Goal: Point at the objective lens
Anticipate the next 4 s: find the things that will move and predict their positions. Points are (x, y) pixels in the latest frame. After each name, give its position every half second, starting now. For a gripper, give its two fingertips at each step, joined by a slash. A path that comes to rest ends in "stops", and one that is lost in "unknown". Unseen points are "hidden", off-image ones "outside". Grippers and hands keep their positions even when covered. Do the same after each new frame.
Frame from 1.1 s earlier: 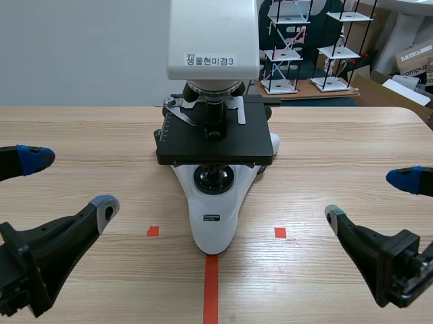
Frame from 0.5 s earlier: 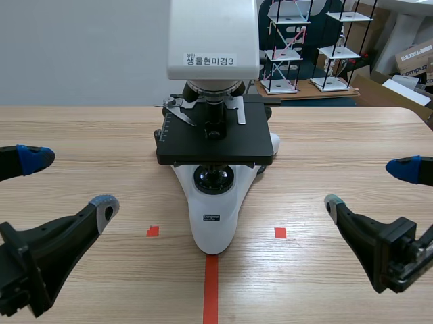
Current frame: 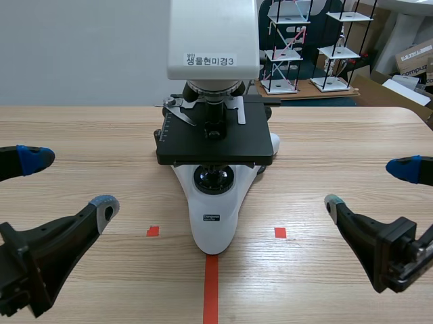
left gripper: (51, 156)/(112, 202) (73, 152)/(112, 181) (94, 148)/(111, 161) (124, 138)/(128, 141) (165, 119)/(169, 122) (188, 110)/(192, 113) (189, 119)/(193, 122) stops

